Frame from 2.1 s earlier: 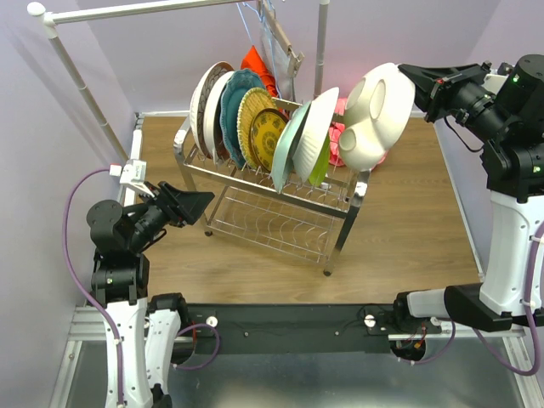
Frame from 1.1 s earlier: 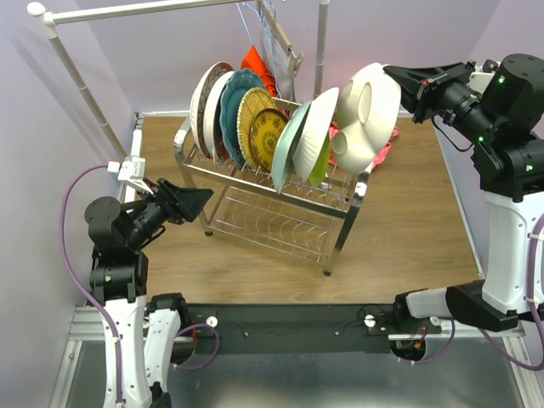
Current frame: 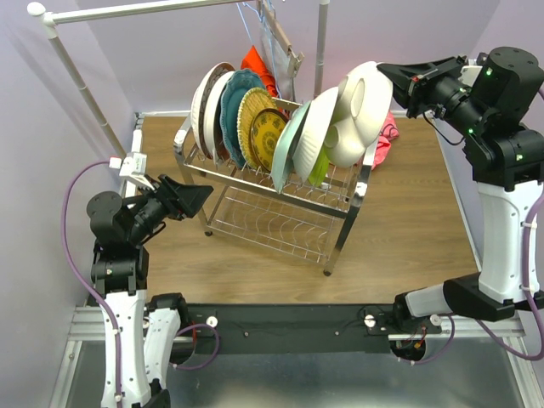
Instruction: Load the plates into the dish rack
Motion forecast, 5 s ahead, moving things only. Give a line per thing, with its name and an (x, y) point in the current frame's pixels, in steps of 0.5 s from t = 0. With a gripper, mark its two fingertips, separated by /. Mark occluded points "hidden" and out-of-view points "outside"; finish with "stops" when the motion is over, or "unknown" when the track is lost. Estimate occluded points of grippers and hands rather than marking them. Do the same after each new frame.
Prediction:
cream divided plate: (360, 113) (366, 113) (369, 113) (371, 108) (371, 106) (371, 109) (371, 109) (367, 110) (364, 116) (358, 117) (353, 118)
robot's right gripper: (382, 66)/(381, 68) (389, 65)/(389, 68) (397, 69)/(397, 72) (392, 65)/(392, 67) (394, 58)/(393, 61) (392, 64)/(391, 67) (393, 63)/(392, 66) (391, 63)/(391, 66) (384, 70)/(383, 73) (376, 73)/(376, 76) (367, 76)/(367, 79)

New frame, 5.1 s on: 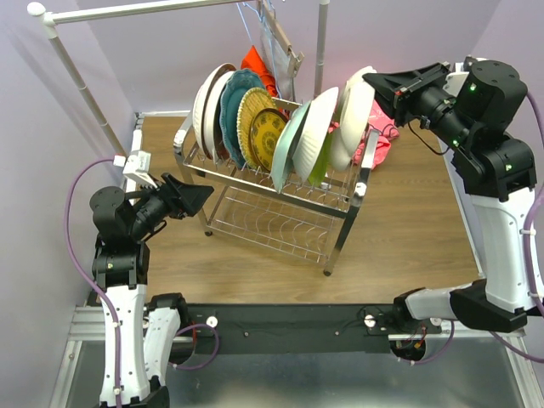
cream divided plate: (351, 118) (341, 119) (338, 122) (338, 124) (338, 125) (338, 126) stops
robot's right gripper: (365, 76)/(364, 80) (351, 78)/(350, 85) (346, 85)/(346, 94) (342, 85)/(342, 102) (337, 91)/(340, 112) (338, 100)/(341, 113) (341, 107)/(343, 112) (336, 109)/(338, 116) (329, 106)/(334, 124) (337, 111)/(342, 128) (365, 104)/(373, 119)

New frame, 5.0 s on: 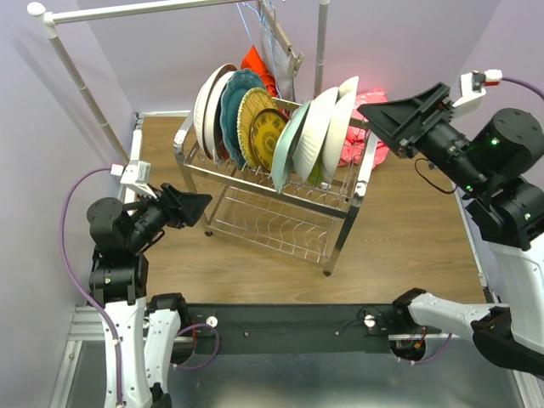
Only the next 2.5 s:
robot's left gripper: (195, 193)/(211, 194) (136, 174)/(167, 172) (106, 171)/(138, 158) (105, 177)/(137, 164) (108, 175)/(139, 161) (110, 176)/(140, 162)
robot's right gripper: (362, 105)/(369, 120) (398, 112)/(427, 124) (420, 124)/(454, 137) (425, 144)/(457, 153) (440, 141)/(474, 152) (439, 145)/(473, 156)

